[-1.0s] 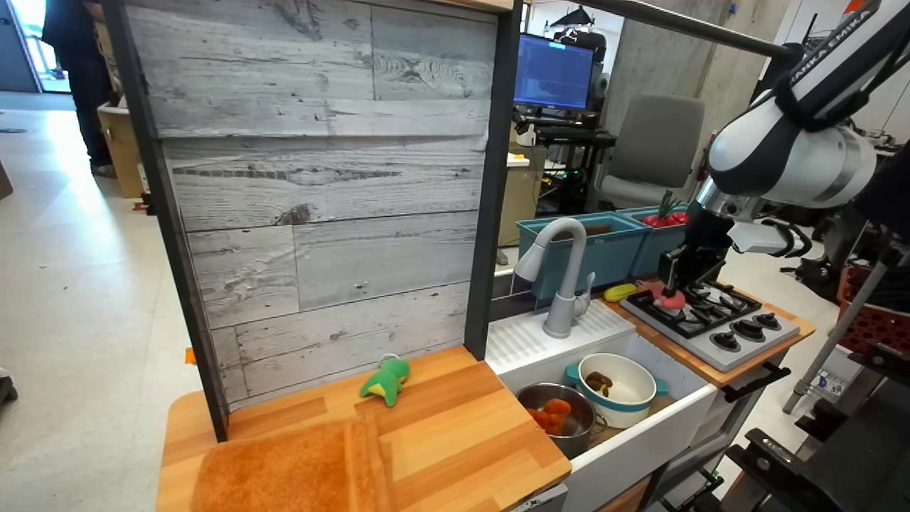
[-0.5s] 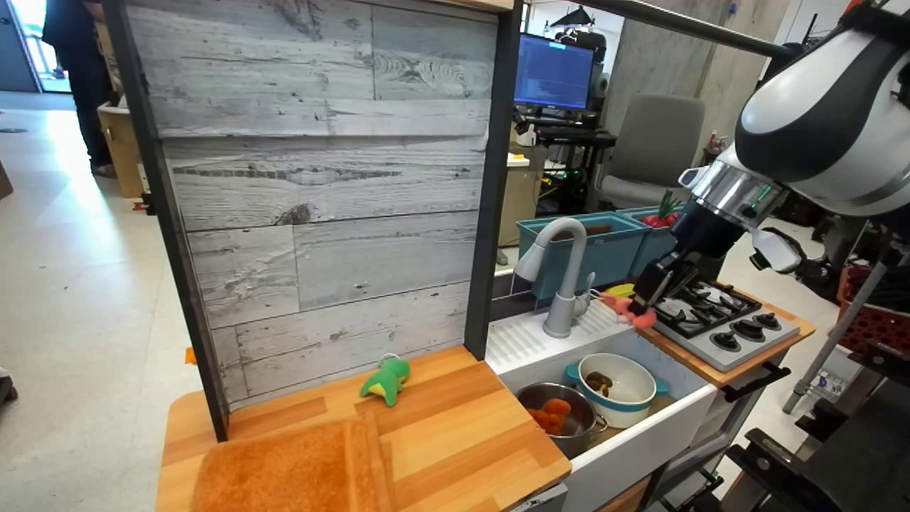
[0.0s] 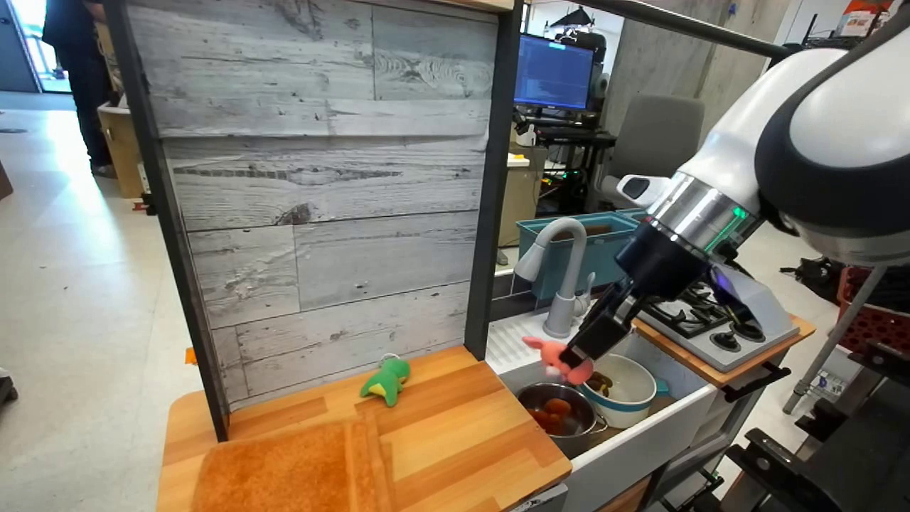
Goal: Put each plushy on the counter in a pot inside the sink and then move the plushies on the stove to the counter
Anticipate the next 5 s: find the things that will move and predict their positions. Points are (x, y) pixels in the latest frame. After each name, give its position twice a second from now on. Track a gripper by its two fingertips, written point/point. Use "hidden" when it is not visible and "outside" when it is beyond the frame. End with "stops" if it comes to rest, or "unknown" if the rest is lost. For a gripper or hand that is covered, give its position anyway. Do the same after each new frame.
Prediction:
pink plush toy: (563, 360) (528, 406) (519, 447) stops
gripper: (569, 359)/(568, 363) (518, 399)/(517, 405) (513, 393)/(509, 419) (553, 343)/(545, 382) (667, 271)/(653, 294) (694, 273)/(676, 297) (701, 301)/(685, 329) (678, 263)/(666, 292) (680, 235)/(676, 263) (682, 236)/(677, 264) (714, 231)/(709, 266)

